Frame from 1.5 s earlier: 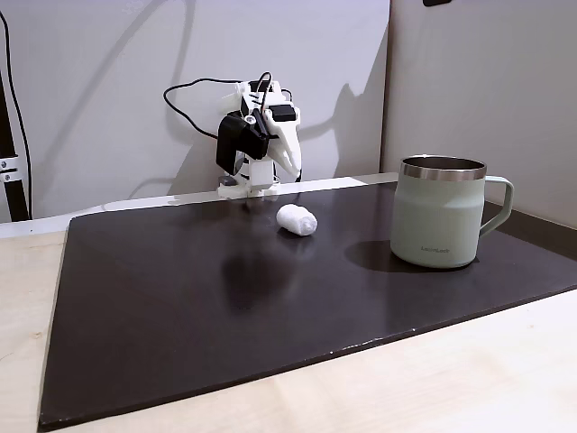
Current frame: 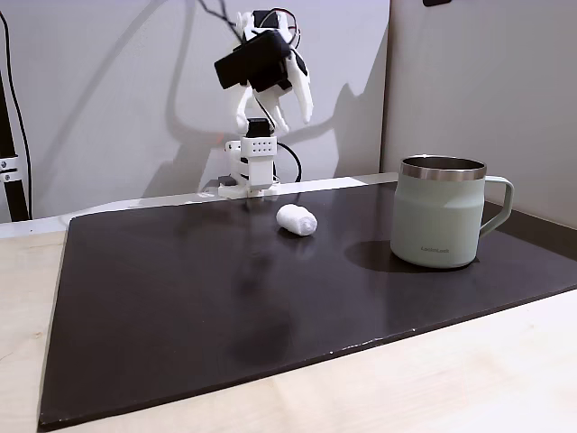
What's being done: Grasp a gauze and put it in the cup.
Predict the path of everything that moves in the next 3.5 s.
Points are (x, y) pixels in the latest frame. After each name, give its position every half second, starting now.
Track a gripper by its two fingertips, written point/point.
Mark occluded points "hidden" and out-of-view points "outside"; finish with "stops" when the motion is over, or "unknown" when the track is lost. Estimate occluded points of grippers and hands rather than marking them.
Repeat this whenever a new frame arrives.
white gauze roll: (297, 220) (297, 220) (297, 220) (294, 221) (305, 189) (349, 167) (394, 144) (438, 122)
white robot gripper: (288, 133)/(307, 123) (274, 167)/(310, 162) (275, 211)/(312, 209) (280, 234)/(308, 231) (296, 201)/(315, 198) (343, 182)/(362, 179) (391, 163)/(408, 159) (439, 144)/(455, 139)

